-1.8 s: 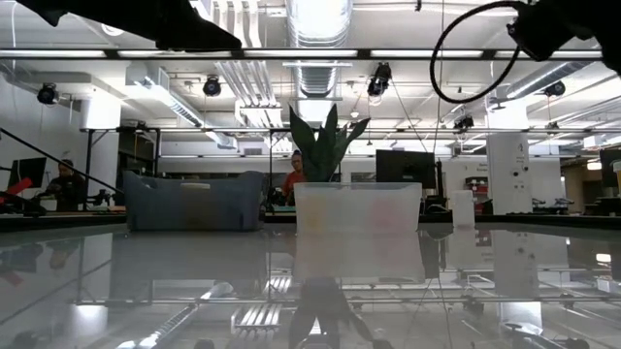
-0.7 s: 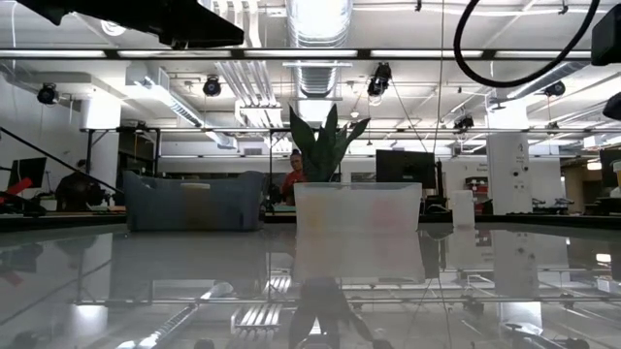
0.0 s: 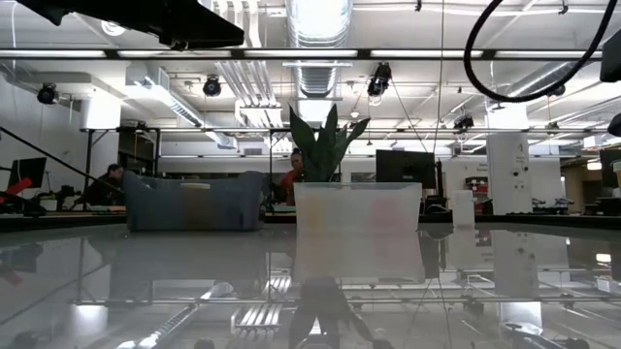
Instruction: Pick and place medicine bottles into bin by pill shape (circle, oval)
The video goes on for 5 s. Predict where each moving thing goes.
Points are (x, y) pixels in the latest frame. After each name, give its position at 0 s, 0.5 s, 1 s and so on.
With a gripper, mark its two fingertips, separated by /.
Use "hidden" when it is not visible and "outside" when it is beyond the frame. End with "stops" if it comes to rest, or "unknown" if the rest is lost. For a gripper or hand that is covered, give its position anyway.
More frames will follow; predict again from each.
amber pill bottle with white cap: hidden hidden hidden hidden (615, 174) (526, 130) (376, 118) (314, 141) (301, 141) (294, 141) (294, 142)
robot's left gripper: (241, 40)/(241, 36) (241, 40)/(242, 34) (243, 29)/(245, 20) (244, 25)/(246, 15) (243, 27)/(246, 16) (254, 31)/(256, 15) (283, 46)/(284, 31) (293, 77)/(297, 62) (281, 111)/(285, 97) (291, 122)/(297, 113) (296, 119)/(301, 111)
robot's right gripper: outside outside outside outside outside (551, 144)/(531, 143) (365, 122)/(363, 124) (309, 157)/(307, 158) (292, 149)/(291, 152) stops

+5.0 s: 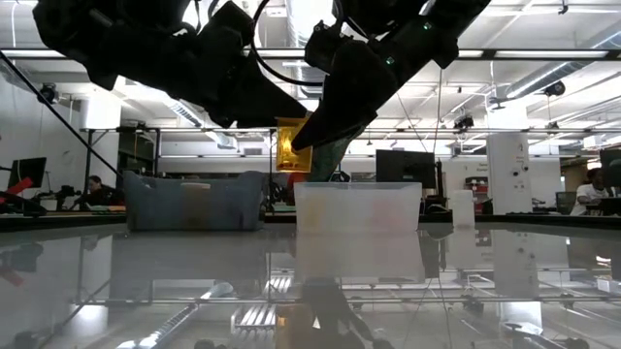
amber pill bottle with white cap: (294, 142) (268, 139) (242, 137) (211, 150) (216, 171) (218, 192) (216, 202) stops
robot's left gripper: (296, 119)/(301, 111) (295, 119)/(300, 113) (259, 115)/(265, 113) (206, 124)/(216, 124) (211, 147)/(224, 147) (215, 168)/(230, 169) (212, 167)/(231, 169) (227, 132)/(244, 129) (258, 60)/(269, 40) (261, 39)/(271, 17) (263, 22)/(275, 10)
robot's right gripper: (292, 149)/(291, 153) (291, 148)/(291, 153) (318, 128)/(317, 138) (348, 116)/(345, 130) (346, 118)/(344, 132) (347, 118)/(344, 132) (347, 119)/(344, 133) (370, 117)/(365, 132) (392, 138)/(380, 155) (579, 183)/(545, 204) outside

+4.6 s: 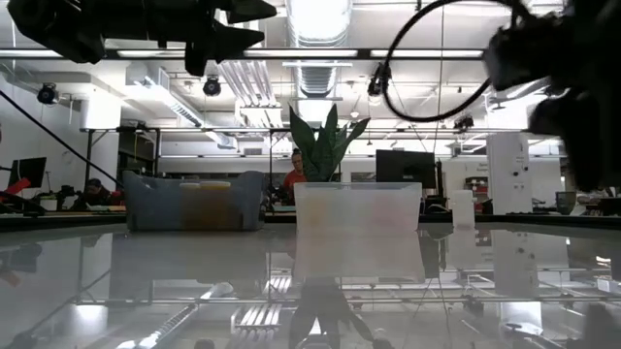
small clear bottle with red pills: hidden hidden hidden hidden hidden hidden hidden hidden hidden (331, 80) (309, 104)
robot's left gripper: (262, 36)/(272, 14) (262, 22)/(274, 10) (258, 20)/(268, 8) (258, 24)/(267, 13) (258, 25)/(267, 13) (258, 25)/(268, 13) (258, 25)/(268, 14) (257, 25)/(268, 16) (232, 21)/(241, 17) (207, 34)/(212, 32) (203, 35)/(207, 33)
robot's right gripper: outside/(590, 198) outside outside outside outside outside outside outside (527, 70)/(540, 80) (355, 60)/(365, 71) (304, 90)/(311, 98)

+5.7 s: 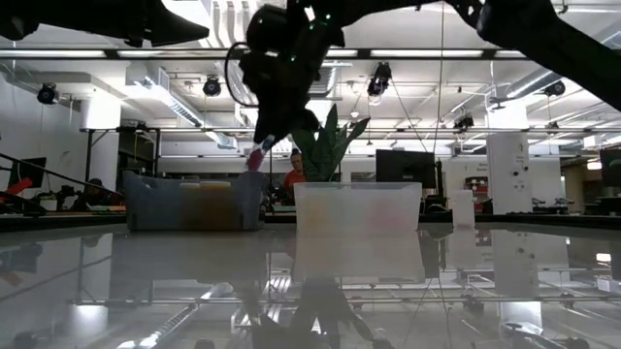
robot's left gripper: (202, 34)/(207, 32) (202, 34)/(207, 32) (202, 36)/(207, 35) (202, 53)/(207, 49) outside (250, 8)/(259, 7) (248, 57)/(259, 62) (248, 53)/(259, 60) (244, 52)/(255, 59) (245, 56)/(255, 62) (244, 62)/(255, 66)
robot's right gripper: (259, 142)/(265, 147) (248, 167)/(257, 172) (256, 149)/(263, 156) (318, 109)/(320, 116) (361, 70)/(362, 78) (369, 64)/(370, 70) (388, 94)/(391, 95) (400, 104)/(405, 107) (403, 108)/(409, 115) (434, 146)/(444, 152) (438, 172)/(457, 175)

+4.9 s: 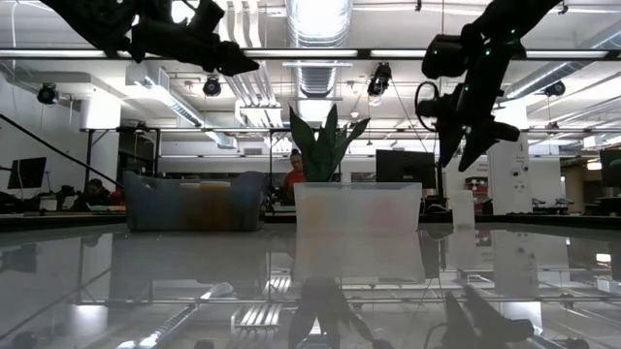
white medicine bottle: (463, 208) (456, 192) (450, 177) (435, 140) (387, 21) hidden hidden hidden (353, 33) (369, 99) (366, 146)
robot's left gripper: (244, 61)/(255, 66) (244, 62)/(255, 67) (244, 62)/(255, 67) (246, 62)/(257, 64) (257, 52)/(267, 53) (264, 44)/(273, 44) (265, 47)/(273, 47) (265, 48)/(273, 47) (265, 50)/(273, 49) (265, 52)/(273, 52) (264, 59)/(271, 59)
robot's right gripper: (439, 165)/(454, 169) (444, 200)/(466, 201) (450, 204)/(461, 204) (421, 133)/(427, 141) (395, 12)/(387, 26) outside outside outside (357, 9)/(355, 25) (370, 95)/(376, 103) (356, 136)/(362, 142)

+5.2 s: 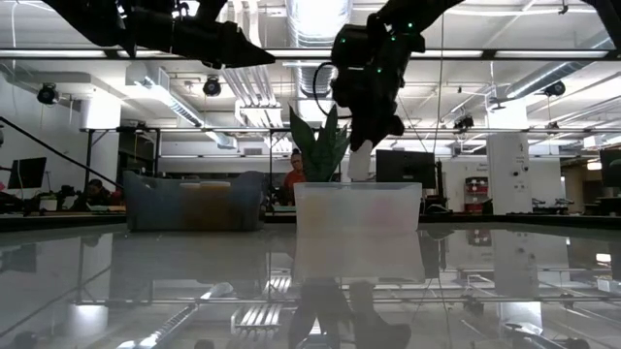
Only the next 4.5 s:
white medicine bottle: (360, 160) (353, 174) (345, 189) hidden hidden hidden hidden hidden hidden hidden
robot's left gripper: (264, 60)/(271, 60) (264, 60)/(271, 60) (264, 61)/(271, 61) (264, 61)/(271, 61) (264, 60)/(271, 60) (269, 39)/(274, 35) (235, 21)/(235, 14) (210, 33)/(208, 30) (199, 43)/(199, 43) (192, 50)/(192, 50)
robot's right gripper: (352, 150)/(358, 156) (338, 173)/(344, 178) (333, 188)/(340, 192) (329, 188)/(339, 193) (330, 154)/(338, 161) (340, 96)/(343, 105) (376, 65)/(374, 68) (420, 53)/(414, 56) (450, 51)/(441, 56) (472, 55)/(461, 60)

